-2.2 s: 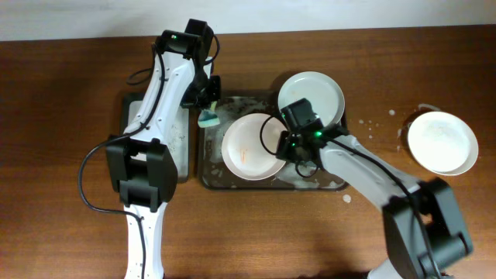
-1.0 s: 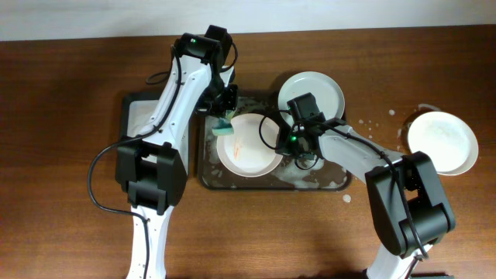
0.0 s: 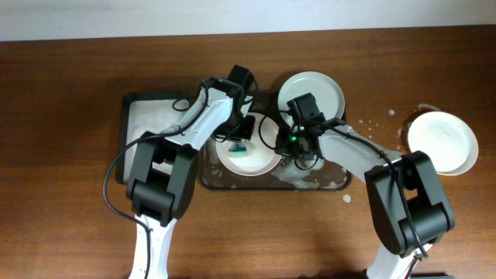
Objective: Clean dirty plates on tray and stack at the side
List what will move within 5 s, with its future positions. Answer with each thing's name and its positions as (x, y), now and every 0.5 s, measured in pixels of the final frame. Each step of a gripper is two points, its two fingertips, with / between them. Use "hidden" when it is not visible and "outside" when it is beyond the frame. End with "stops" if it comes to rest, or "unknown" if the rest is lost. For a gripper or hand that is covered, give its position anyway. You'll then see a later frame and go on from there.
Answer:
green and yellow sponge: (239, 148) (238, 150) (238, 152) (240, 151) (243, 140) (228, 148) (233, 152) (245, 146) (245, 140) (231, 142) (245, 142)
robot's left gripper: (241, 140)/(241, 140) (237, 126)/(237, 126) (229, 141)/(229, 141) (250, 146)/(250, 146) (240, 128)/(240, 128) (222, 142)/(222, 142) (241, 150)/(241, 150) (254, 137)/(254, 137) (241, 129)/(241, 129) (231, 134)/(231, 134) (254, 137)/(254, 137)

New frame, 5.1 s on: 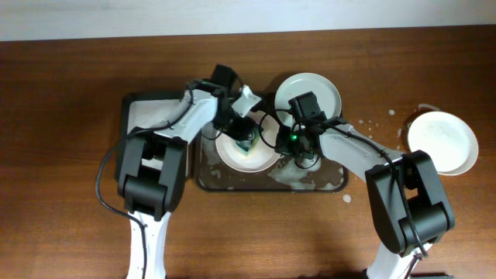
green and yellow sponge: (247, 143) (242, 129) (235, 136) (229, 148) (233, 136) (222, 114) stops
pale pink plate: (249, 141) (248, 141) (248, 142) (246, 145) (249, 141) (258, 135) (289, 127) (319, 119) (322, 126) (325, 131) (329, 130)
robot's left gripper: (254, 137)/(254, 137) (245, 125)/(245, 125) (229, 128)/(229, 128) (231, 143)/(231, 143) (242, 143)/(242, 143) (224, 110)/(224, 110) stops
robot's right gripper: (280, 148)/(280, 148) (280, 148)/(280, 148) (280, 147)/(280, 147) (279, 148)/(279, 148) (279, 148)/(279, 148) (299, 127)/(299, 127) (358, 116)/(358, 116) (344, 127)/(345, 127) (344, 133)/(344, 133) (345, 133)/(345, 133) (351, 128)/(351, 128)

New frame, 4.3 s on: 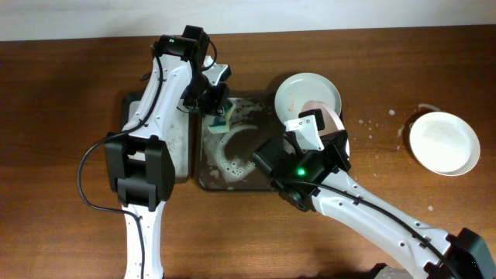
pale pink plate: (324, 131) (328, 131) (329, 131) (318, 134) (308, 139) (324, 126) (334, 119) (372, 125) (437, 131) (460, 135) (454, 139)
robot's right gripper: (345, 133)/(345, 133) (346, 132)/(346, 132) (353, 125)/(353, 125) (343, 129)/(343, 129) (326, 142)/(326, 142) (351, 126)/(351, 126) (349, 124)/(349, 124) (407, 114)/(407, 114) outside (481, 168)/(481, 168) (460, 148)/(472, 166)

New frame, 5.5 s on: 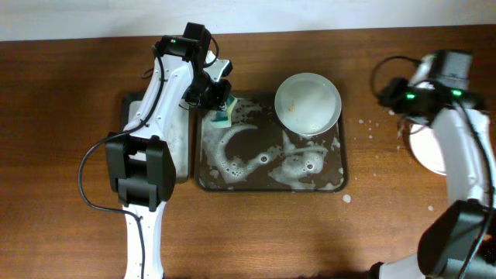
green and yellow sponge: (224, 114) (224, 114) (224, 114) (224, 114) (224, 114) (224, 114) (224, 114) (225, 114) (248, 113) (260, 128) (262, 115)
pale green plate: (308, 104) (308, 104) (306, 108) (295, 127) (281, 139) (281, 138) (277, 130) (274, 122) stops
robot's left gripper: (226, 108)/(226, 108) (226, 108)/(226, 108) (226, 108)/(226, 108) (226, 108)/(226, 108) (226, 108)/(226, 108) (226, 108)/(226, 108) (226, 108)/(226, 108) (227, 108)/(227, 108) (257, 99)/(257, 99) (266, 123)/(266, 123) (264, 105)/(264, 105)
robot's right gripper: (376, 94)/(394, 104) (332, 116)/(340, 120) (329, 126)/(331, 127) (328, 140)/(328, 140) (304, 139)/(318, 142) (310, 124)/(321, 121) (311, 135)/(311, 135) (305, 129)/(305, 129) stops

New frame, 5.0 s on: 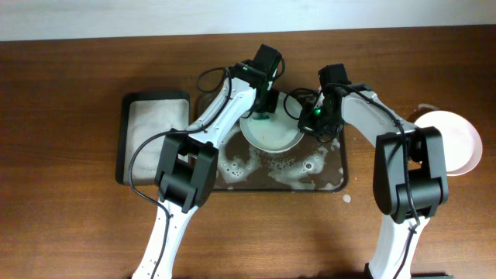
green and yellow sponge: (262, 115) (270, 128) (261, 126) (251, 121) (247, 120) (259, 136) (249, 133) (242, 141) (260, 138) (240, 144) (262, 148)
pale green plate: (272, 122) (272, 122) (272, 122) (268, 125) (264, 130) (262, 135) (261, 137) stops
robot's left gripper: (264, 105)/(264, 105) (265, 128)/(265, 128) (271, 116)/(271, 116) (245, 124)/(245, 124) (256, 113)/(256, 113) (257, 136)/(257, 136) (259, 124)/(259, 124) (250, 140)/(250, 140) (261, 131)/(261, 131) (242, 144)/(242, 144) (269, 145)/(269, 145)
robot's right gripper: (302, 131)/(302, 131) (302, 131)/(302, 131) (301, 132)/(301, 132) (294, 141)/(294, 141) (292, 142)/(292, 142) stops

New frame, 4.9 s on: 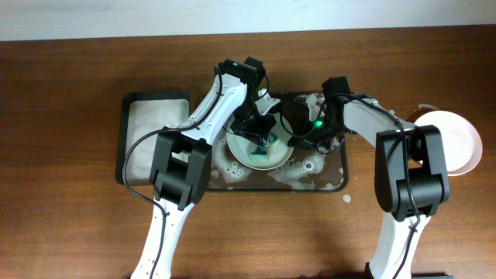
green and yellow sponge: (263, 148) (258, 149) (252, 145) (246, 126) (242, 118) (238, 117) (235, 117) stops
pale green plate: (260, 139) (260, 139) (259, 138) (259, 133) (272, 123) (294, 110) (315, 97) (329, 95) (338, 101) (342, 103) (342, 102)
robot's left gripper: (268, 145)/(268, 145) (264, 158)/(264, 158) (251, 136)/(251, 136) (246, 113)/(246, 113) (214, 95)/(214, 95) (231, 106)/(231, 106) (236, 107)/(236, 107) stops
robot's right gripper: (290, 145)/(290, 145) (290, 144)/(290, 144) (290, 145)/(290, 145) (289, 143)/(290, 143) (290, 144)/(290, 144) (315, 126)/(315, 126) (357, 108)/(357, 108) (362, 105)/(362, 105) (361, 117)/(362, 117) (366, 112)/(366, 112) (367, 111)/(367, 111)

